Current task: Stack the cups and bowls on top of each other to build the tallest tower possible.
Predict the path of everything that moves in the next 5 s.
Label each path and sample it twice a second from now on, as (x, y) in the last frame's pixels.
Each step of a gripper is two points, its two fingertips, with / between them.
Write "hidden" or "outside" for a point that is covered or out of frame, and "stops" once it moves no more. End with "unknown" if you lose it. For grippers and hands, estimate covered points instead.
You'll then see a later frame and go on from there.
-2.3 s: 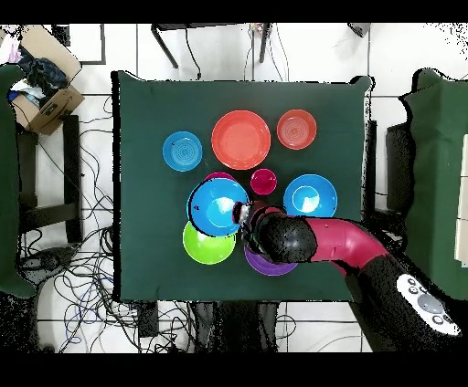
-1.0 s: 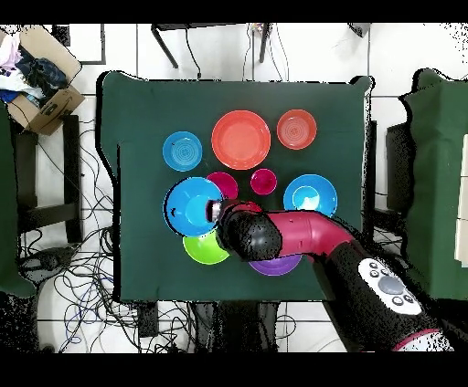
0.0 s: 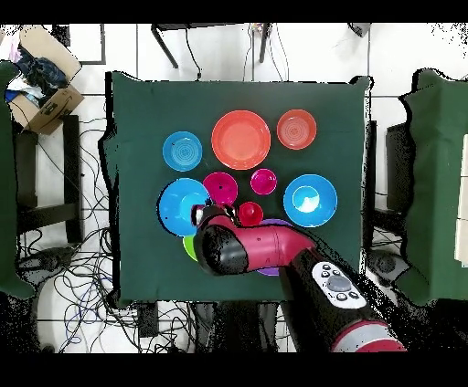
large blue bowl: (186, 207) (187, 209) (192, 201) (196, 204) (197, 208) (200, 209) (205, 208) (209, 206) (209, 201) (203, 191) (197, 182)
green bowl: (209, 238) (209, 238) (207, 236) (198, 231) (192, 224) (192, 223) (192, 222) (179, 234) (175, 242) stops
small magenta bowl: (220, 190) (220, 190) (217, 189) (211, 189) (209, 189) (210, 189) (213, 187) (214, 187) hidden hidden hidden
gripper: (210, 200)/(210, 200) (211, 203)/(211, 203) (216, 203)/(216, 203) (219, 203)/(219, 203) (221, 208)/(221, 208) (222, 208)/(222, 208) (228, 208)/(228, 208) (233, 203)/(233, 203) (236, 199)/(236, 199) (232, 187)/(232, 187) (226, 176)/(226, 176)

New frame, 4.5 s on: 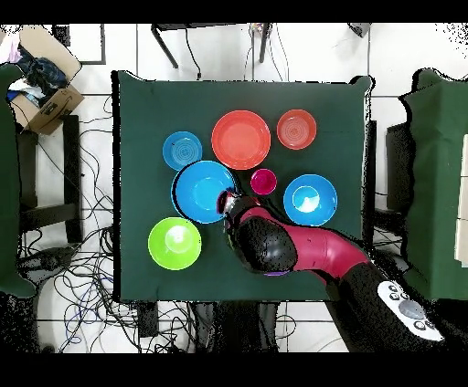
large blue bowl: (203, 191) (197, 182) (189, 188) (193, 203) (200, 220) (214, 228) (228, 230) (231, 223) (230, 216) (227, 210) (219, 205)
red cup: hidden hidden (250, 214) (250, 214) (250, 214) (252, 213) (259, 210) (266, 207) (269, 205) stops
gripper: (232, 187)/(232, 187) (226, 176)/(226, 176) (218, 184)/(218, 184) (219, 197)/(219, 197) (224, 216)/(224, 216) (239, 227)/(239, 227) (251, 229)/(251, 229) (254, 222)/(254, 222) (257, 216)/(257, 216) (251, 207)/(251, 207) (244, 203)/(244, 203)

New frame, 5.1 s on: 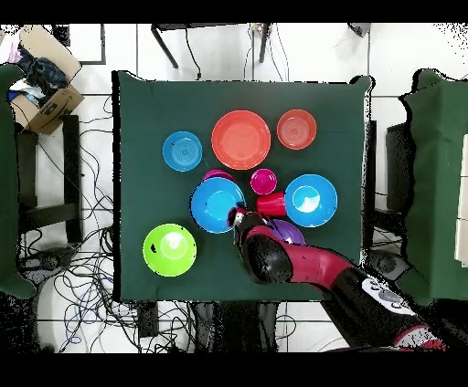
large blue bowl: (217, 204) (207, 201) (202, 197) (196, 194) (199, 193) (207, 188) (215, 183) (222, 177) (226, 176) (227, 175) (219, 179)
small magenta bowl: (219, 185) (214, 177) (213, 176) (213, 176) (213, 176) hidden hidden hidden hidden hidden hidden
gripper: (242, 202)/(242, 202) (231, 198)/(231, 198) (226, 193)/(226, 193) (220, 189)/(220, 189) (223, 188)/(223, 188) (231, 189)/(231, 189) (239, 184)/(239, 184) (246, 178)/(246, 178) (250, 180)/(250, 180) (249, 183)/(249, 183) (241, 186)/(241, 186)

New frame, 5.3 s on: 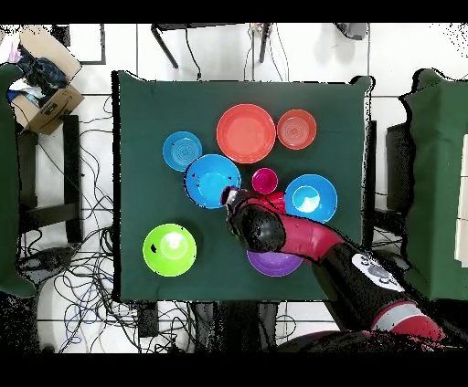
large blue bowl: (213, 181) (207, 184) (205, 183) (209, 176) (213, 172) stops
gripper: (235, 187)/(235, 187) (230, 185)/(230, 185) (229, 184)/(229, 184) (234, 174)/(234, 174) (238, 169)/(238, 169) (238, 169)/(238, 169) (230, 172)/(243, 175) (231, 180)/(244, 183) (236, 174)/(250, 178) (245, 171)/(259, 174) (249, 189)/(263, 192)

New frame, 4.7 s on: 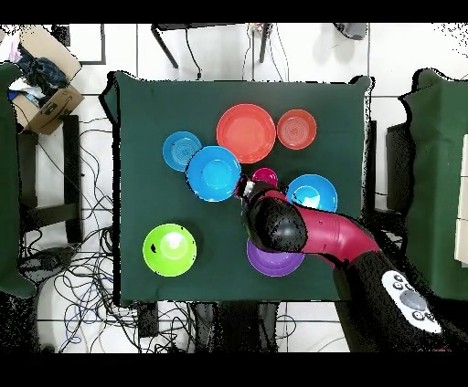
gripper: (248, 175)/(262, 179) (248, 195)/(262, 198) (246, 215)/(260, 216) (245, 231)/(259, 232) (243, 235)/(258, 236) (244, 239)/(258, 240) (241, 251)/(254, 251) (241, 261)/(254, 260) (242, 263)/(255, 262) (248, 265)/(260, 265) (257, 263)/(258, 263)

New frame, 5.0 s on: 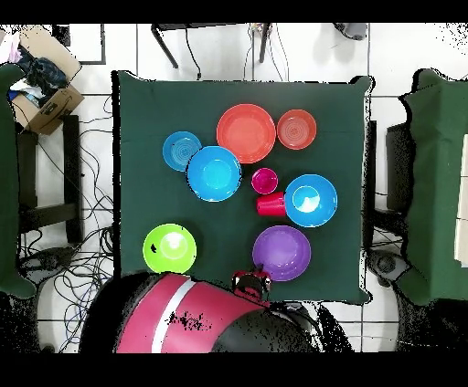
large blue bowl: (214, 174) (214, 174) (214, 174) (214, 174) (211, 169) (204, 156) (199, 142) stops
purple bowl: (282, 253) (289, 254) (291, 253) (278, 244) (255, 221) (234, 195) (231, 178) (237, 174) (240, 179) (240, 176) (240, 165)
small blue bowl: (182, 151) (182, 151) (182, 151) (182, 151) (180, 149) (175, 145) (170, 141) stops
gripper: (257, 264)/(257, 264) (262, 259)/(262, 259) (265, 253)/(265, 253) (257, 248)/(257, 248) (232, 216)/(232, 216) (208, 186)/(208, 186) (204, 166)/(204, 166) (209, 160)/(209, 160) (214, 168)/(214, 168) (214, 165)/(214, 165) (212, 147)/(212, 147)

